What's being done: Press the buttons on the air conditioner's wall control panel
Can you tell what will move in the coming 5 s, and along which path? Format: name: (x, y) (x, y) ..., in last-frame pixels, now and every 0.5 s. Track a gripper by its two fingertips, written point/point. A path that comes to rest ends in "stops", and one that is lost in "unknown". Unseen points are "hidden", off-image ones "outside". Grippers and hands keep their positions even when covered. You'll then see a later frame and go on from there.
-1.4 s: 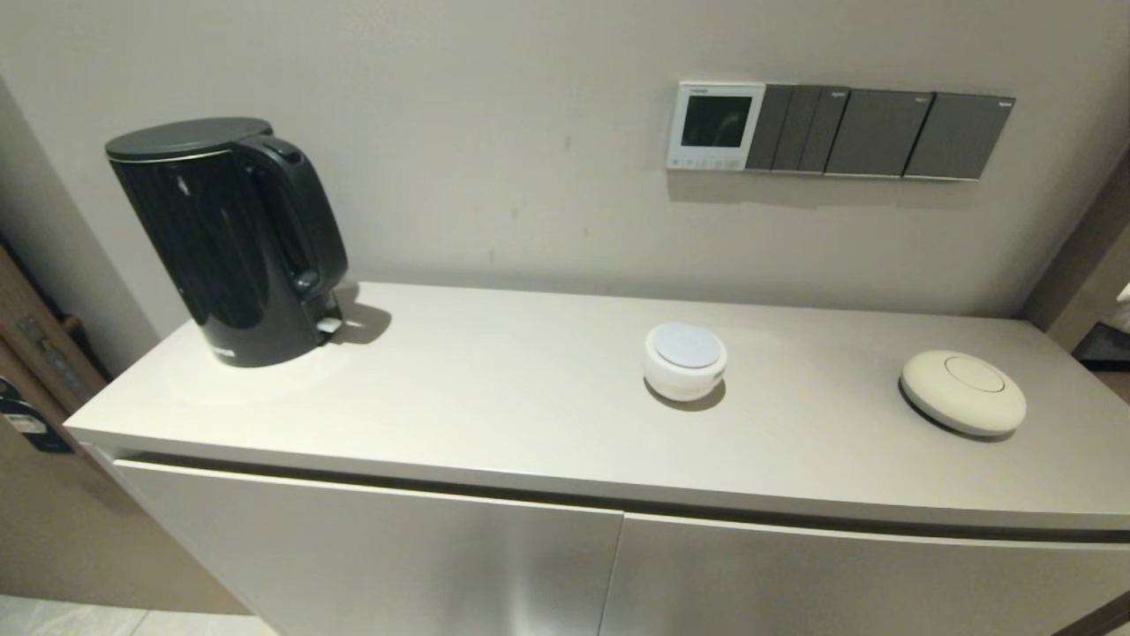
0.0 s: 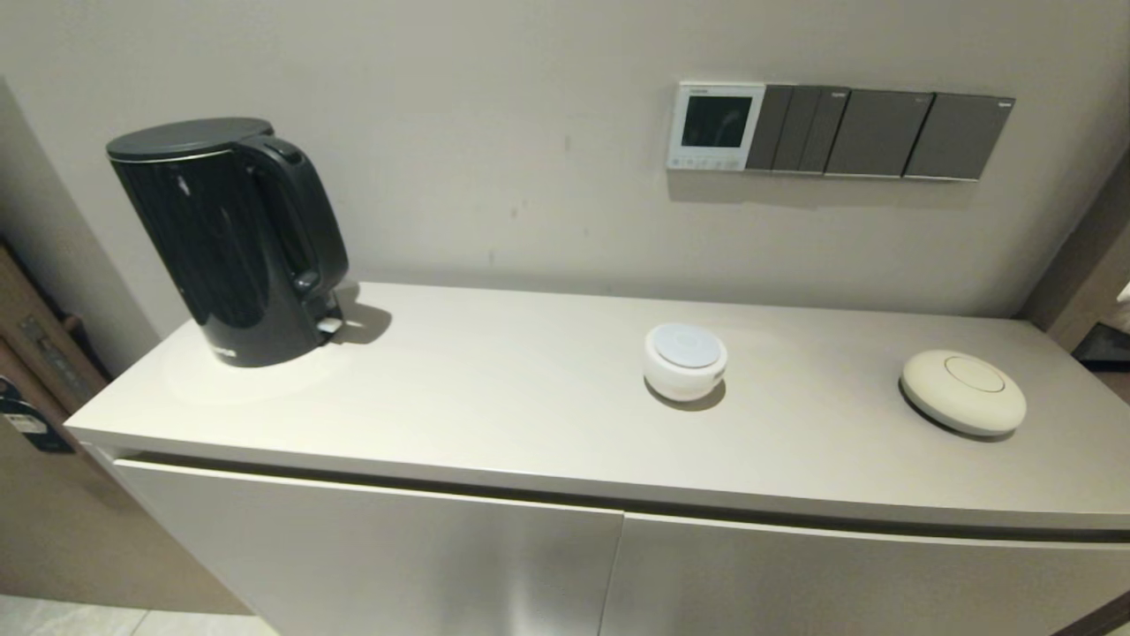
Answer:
robot's right gripper: outside outside outside (918, 61)/(922, 62) (790, 99)/(793, 100) (747, 121)/(750, 122) (723, 146)/(726, 147) (716, 165)/(719, 165) (713, 165)/(716, 165) (718, 165)/(720, 165) (723, 165)/(726, 165)

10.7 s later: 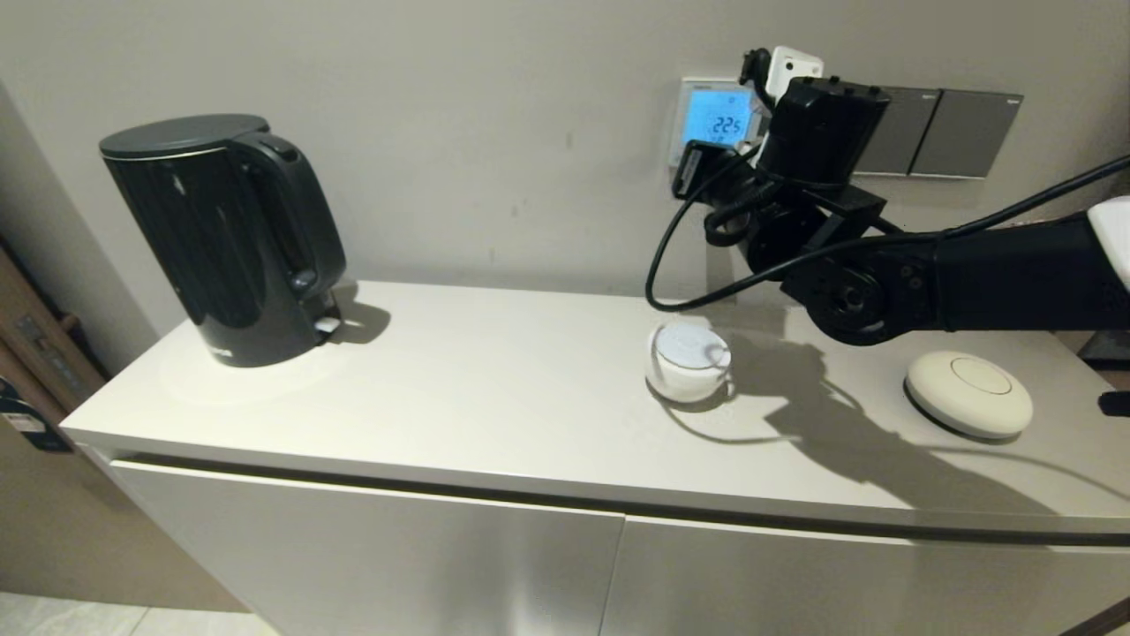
robot's right gripper: (701, 145)/(704, 145) (704, 152)/(707, 152) (704, 154)/(708, 154) (703, 160)/(706, 161) (703, 164)/(706, 164) (707, 166)/(710, 166) (705, 169)/(708, 170) (705, 164)/(708, 164) (704, 161)/(707, 162) (706, 161)/(709, 161) (699, 173)/(702, 173)

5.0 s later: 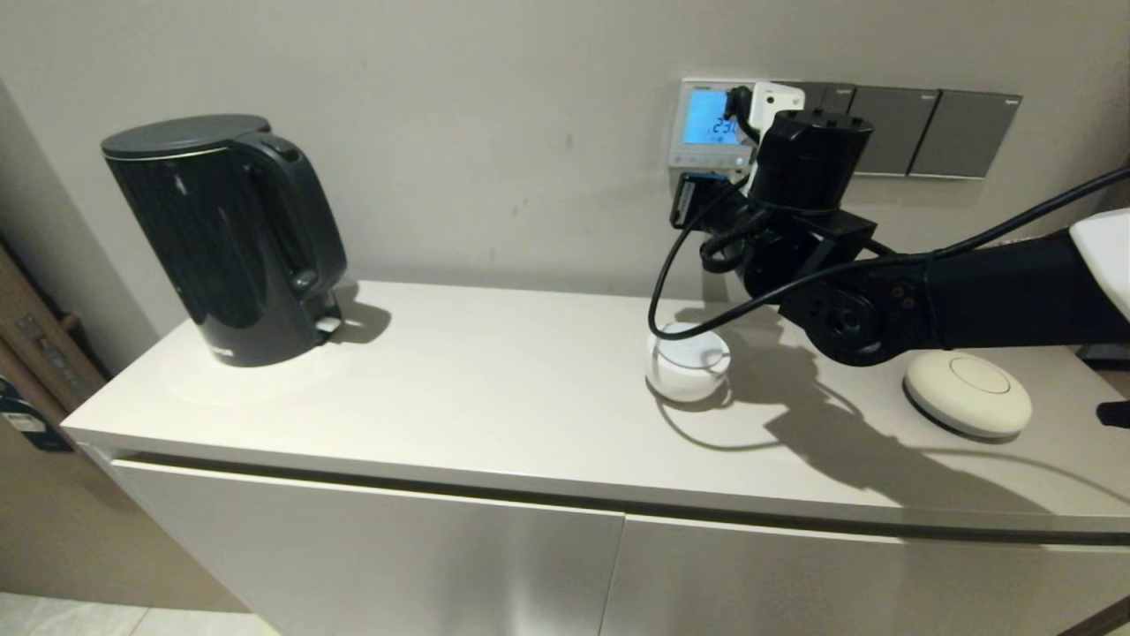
robot's right gripper: (699, 173)/(702, 173) (702, 170)/(705, 171) (710, 160)/(713, 160) (705, 164)/(708, 164) (710, 163)/(713, 163) (705, 168)/(708, 168) (717, 146)/(721, 146) (829, 163)/(833, 163) (1040, 294)/(1044, 294) (1051, 480)/(1055, 480) (1052, 554)/(1056, 554)

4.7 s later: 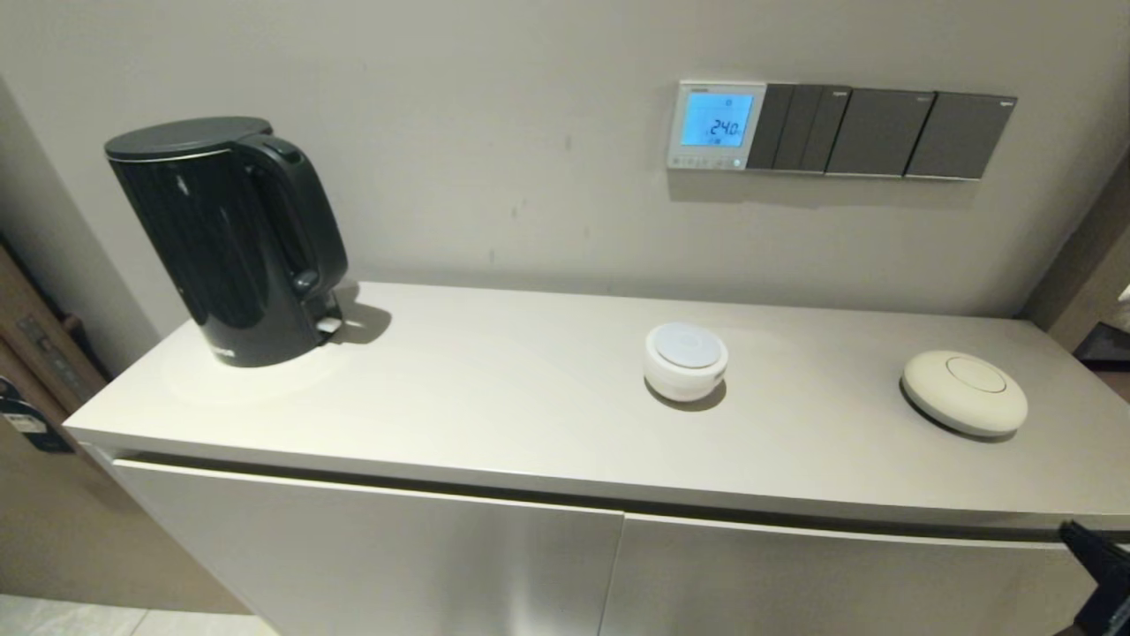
robot's right gripper: (1049, 518)/(1053, 518) (1068, 595)/(1072, 595) outside outside outside outside outside outside outside outside (1060, 119)/(1064, 120)

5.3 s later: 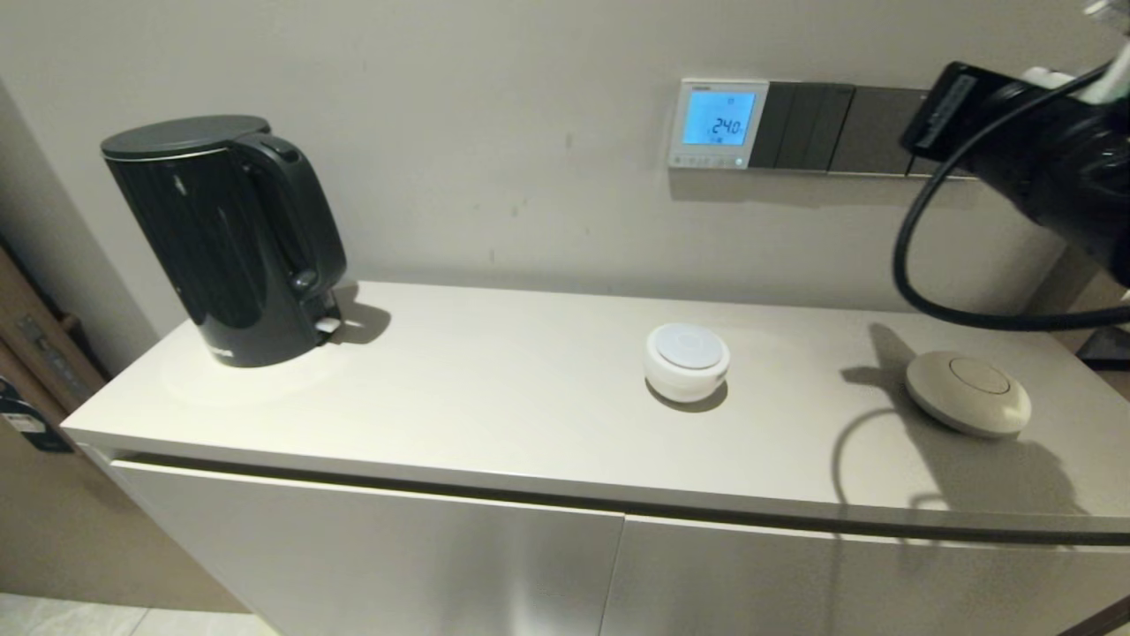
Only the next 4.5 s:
robot's right gripper: (916, 96)/(920, 96) (764, 137)/(767, 138) (731, 161)/(734, 162) stops

